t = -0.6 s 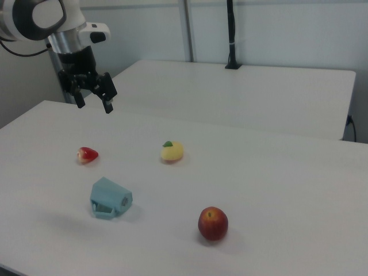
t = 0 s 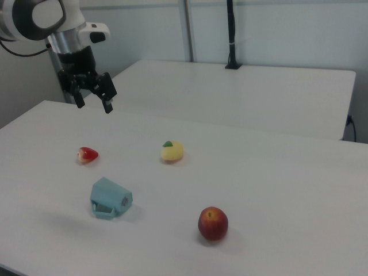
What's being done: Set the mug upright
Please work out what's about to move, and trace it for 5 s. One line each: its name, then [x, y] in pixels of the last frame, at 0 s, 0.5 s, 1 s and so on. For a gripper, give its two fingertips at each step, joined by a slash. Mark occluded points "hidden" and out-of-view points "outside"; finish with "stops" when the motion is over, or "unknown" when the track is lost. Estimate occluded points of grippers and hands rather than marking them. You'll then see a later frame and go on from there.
light blue mug: [111, 198] [111, 198] [111, 198] [111, 198] [111, 198] [111, 198] [111, 198] [111, 198] [111, 196] [110, 193] [110, 189]
gripper: [109, 111]/[84, 107] [109, 111]/[84, 107] [110, 112]/[84, 107] [111, 116]/[85, 111] [104, 132]/[79, 128] [98, 144]/[74, 142] [98, 157]/[78, 158] [105, 168]/[88, 171] [114, 179]/[100, 183] [118, 189]/[109, 192] [118, 185]/[117, 186]

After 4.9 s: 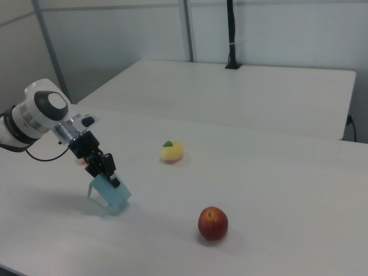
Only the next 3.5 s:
light blue mug: [110, 191] [112, 174] [115, 158] [122, 153] [132, 157] [134, 161] [135, 164] [135, 164]
gripper: [118, 185]/[116, 186] [118, 173]/[116, 173] [124, 155]/[121, 155] [137, 157]/[135, 157] [147, 158]/[144, 158] [150, 164]/[146, 164] [157, 150]/[135, 150] [133, 118]/[108, 112]

